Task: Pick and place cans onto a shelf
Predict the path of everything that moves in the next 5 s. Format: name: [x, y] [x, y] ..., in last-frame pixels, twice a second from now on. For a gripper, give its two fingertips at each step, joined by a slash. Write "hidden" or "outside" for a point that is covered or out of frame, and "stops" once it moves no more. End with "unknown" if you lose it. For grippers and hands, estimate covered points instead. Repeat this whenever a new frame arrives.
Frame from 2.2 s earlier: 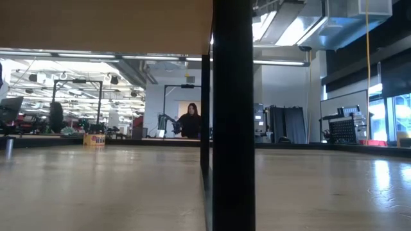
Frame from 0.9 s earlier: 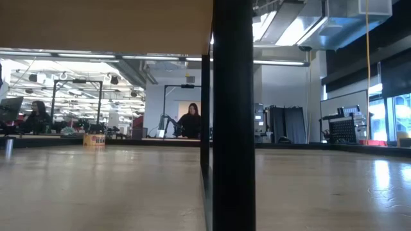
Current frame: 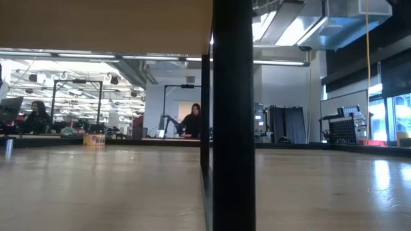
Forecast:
light blue can: hidden [195, 99] [196, 111] [198, 130] [199, 146] stops
right gripper: outside [196, 94]/[203, 96] [197, 103]/[204, 106] [198, 120]/[205, 121] [200, 125]/[206, 126] [200, 92]/[206, 93] outside outside outside outside outside

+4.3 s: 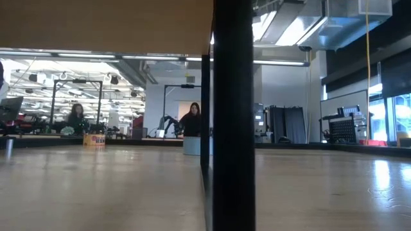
light blue can: [199, 146] [199, 146] [199, 146] [199, 146] [199, 146] [205, 144] [211, 142] [215, 141] hidden hidden hidden
left gripper: outside outside [195, 96]/[189, 97] [192, 123]/[186, 124] [191, 127]/[184, 130] [193, 141]/[187, 141] [198, 146]/[192, 145] [208, 139]/[201, 140] [219, 133]/[213, 134] [223, 132]/[217, 133] [225, 133]/[219, 133]

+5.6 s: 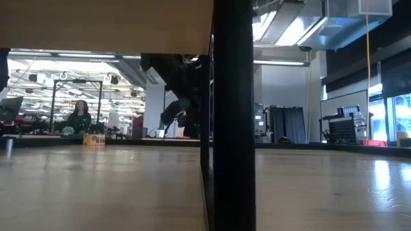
left gripper: [227, 135]/[221, 135] [228, 136]/[222, 136] [229, 142]/[223, 141] [230, 146]/[223, 145] [230, 147]/[223, 147] [231, 148]/[225, 147] [231, 148]/[225, 147] outside outside outside outside

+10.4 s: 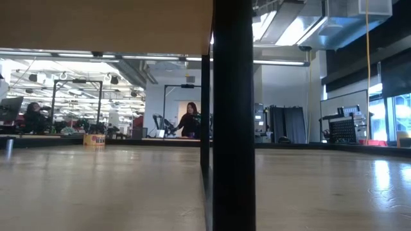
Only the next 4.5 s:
left gripper: [94, 56]/[100, 56] [92, 74]/[98, 74] [92, 73]/[98, 73] [99, 86]/[103, 86] [97, 94]/[99, 94] [89, 84]/[92, 84] [88, 96]/[91, 96] [88, 106]/[91, 106] [90, 111]/[93, 112] [90, 116]/[93, 117]

